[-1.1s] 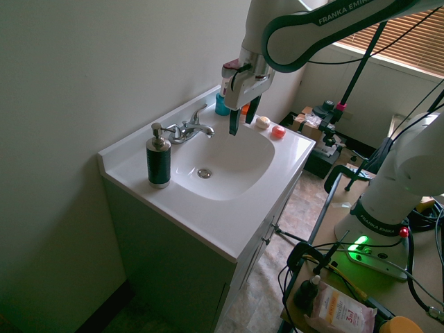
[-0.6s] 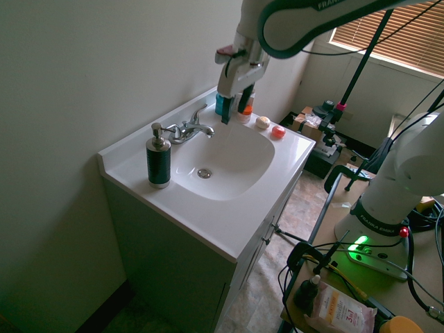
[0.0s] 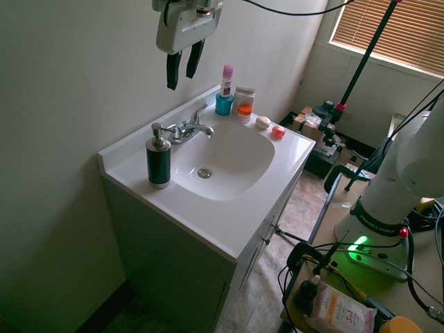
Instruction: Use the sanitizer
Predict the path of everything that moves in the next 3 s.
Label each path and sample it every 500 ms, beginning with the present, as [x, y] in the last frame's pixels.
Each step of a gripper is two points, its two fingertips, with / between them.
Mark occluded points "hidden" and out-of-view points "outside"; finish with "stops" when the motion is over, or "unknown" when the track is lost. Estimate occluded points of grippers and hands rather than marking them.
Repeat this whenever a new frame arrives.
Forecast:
robot gripper: [171, 89]/[189, 78] [168, 101]/[180, 93] [164, 113]/[171, 109] [161, 124]/[164, 123] [161, 130]/[164, 128] [165, 121]/[167, 120] [169, 106]/[172, 105]

